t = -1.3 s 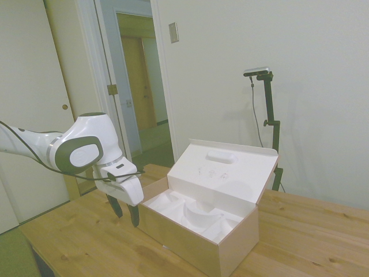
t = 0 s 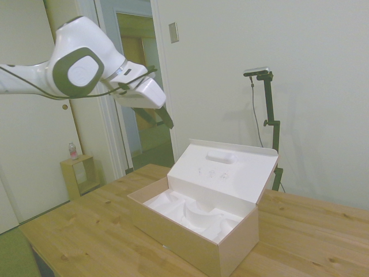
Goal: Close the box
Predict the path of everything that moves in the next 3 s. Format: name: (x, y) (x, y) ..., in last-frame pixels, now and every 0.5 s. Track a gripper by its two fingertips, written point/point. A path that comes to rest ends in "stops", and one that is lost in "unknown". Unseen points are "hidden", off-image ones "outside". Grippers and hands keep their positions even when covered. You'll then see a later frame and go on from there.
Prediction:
cardboard box with hinged lid: (206, 203) (206, 203) (206, 203) (206, 203) (206, 203) (204, 200) (198, 208)
robot gripper: (155, 125)/(171, 128) (184, 116)/(202, 118) (204, 119)/(222, 121) (216, 131)/(234, 132) (223, 146)/(239, 148) (207, 138)/(222, 141) (175, 135)/(190, 141)

